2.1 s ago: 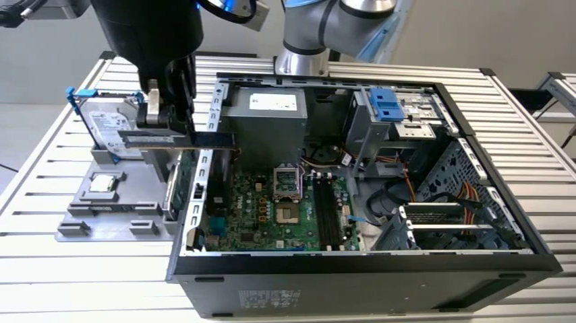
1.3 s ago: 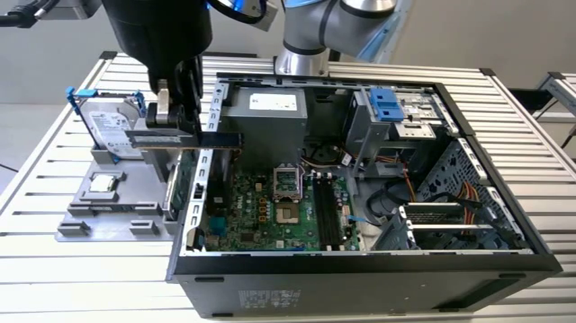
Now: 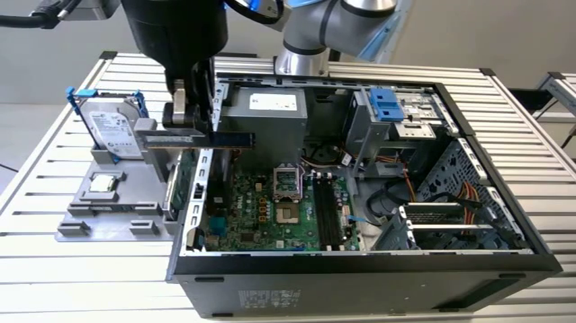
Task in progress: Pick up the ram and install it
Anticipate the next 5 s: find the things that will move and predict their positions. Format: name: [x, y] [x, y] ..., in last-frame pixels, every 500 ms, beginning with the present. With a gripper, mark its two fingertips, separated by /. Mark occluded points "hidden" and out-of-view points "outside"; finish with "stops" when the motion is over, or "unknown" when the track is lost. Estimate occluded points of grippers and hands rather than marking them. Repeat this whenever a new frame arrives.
dark blue RAM stick: [197, 140] [202, 140] [206, 140] [210, 140] [215, 140] [220, 140] [225, 140] [230, 140] [233, 140] [236, 140] [239, 139]
gripper: [205, 140]/[205, 140] [209, 140]/[209, 140] [214, 140]/[214, 140] [218, 140]/[218, 140] [222, 140]/[222, 140] [227, 140]/[227, 140] [233, 140]/[233, 140] [237, 140]/[237, 140] [241, 140]/[241, 140] stops

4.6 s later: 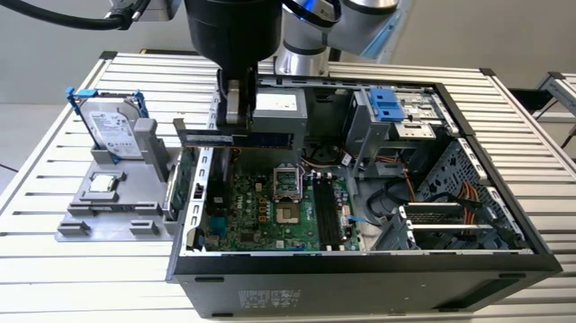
dark blue RAM stick: [237, 139] [239, 139] [242, 139] [245, 139] [248, 139] [253, 139] [259, 139] [265, 139] [271, 139] [275, 139] [279, 139]
gripper: [243, 140]/[243, 140] [245, 140]/[245, 140] [248, 140]/[248, 140] [251, 140]/[251, 140] [255, 140]/[255, 140] [260, 140]/[260, 140] [267, 140]/[267, 140] [273, 140]/[273, 140] [278, 140]/[278, 140] [283, 141]/[283, 141] [286, 141]/[286, 141]

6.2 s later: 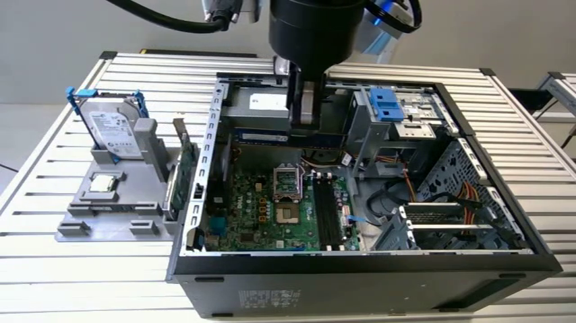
dark blue RAM stick: [290, 139] [296, 139] [301, 139] [306, 139] [311, 139] [318, 139] [326, 139] [334, 139] [339, 139] stops
gripper: [297, 141]/[297, 141] [302, 141]/[302, 141] [308, 141]/[308, 141] [313, 141]/[313, 141] [317, 141]/[317, 141] [322, 141]/[322, 141] [330, 141]/[330, 141] [340, 141]/[340, 141] [346, 141]/[346, 141] stops

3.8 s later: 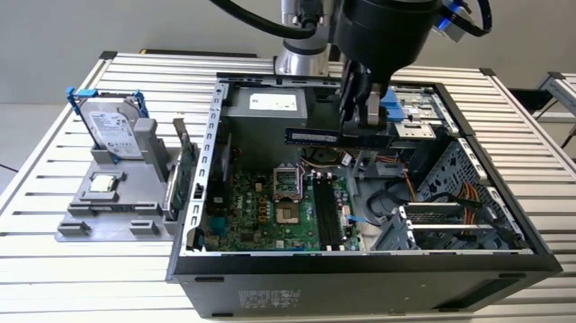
dark blue RAM stick: [338, 139] [341, 139] [343, 139] [346, 139] [350, 139] [354, 139] [358, 139] stops
gripper: [344, 141]/[344, 141] [349, 141]/[349, 141] [349, 141]/[349, 141] [350, 141]/[350, 141] [354, 141]/[354, 141] [359, 141]/[359, 141] [364, 141]/[364, 141] [366, 141]/[366, 141] [365, 140]/[365, 140] stops

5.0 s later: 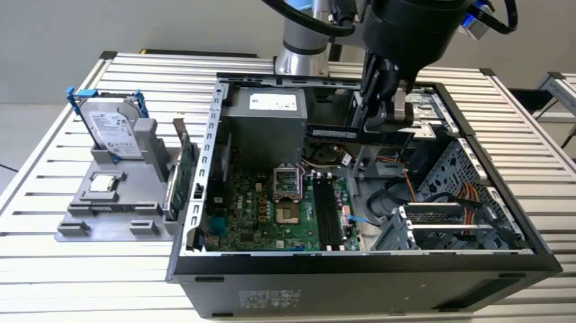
dark blue RAM stick: [360, 136] [358, 134] [356, 130] [354, 127] [352, 124] [351, 122] [350, 121] [349, 119] [347, 117] [346, 115] [345, 113]
gripper: [363, 137]/[363, 137] [361, 135]/[361, 135] [359, 132]/[359, 132] [357, 129]/[357, 129] [355, 126]/[355, 126] [354, 124]/[354, 124] [353, 123]/[353, 123] [352, 121]/[352, 121] [350, 119]/[350, 119] stops

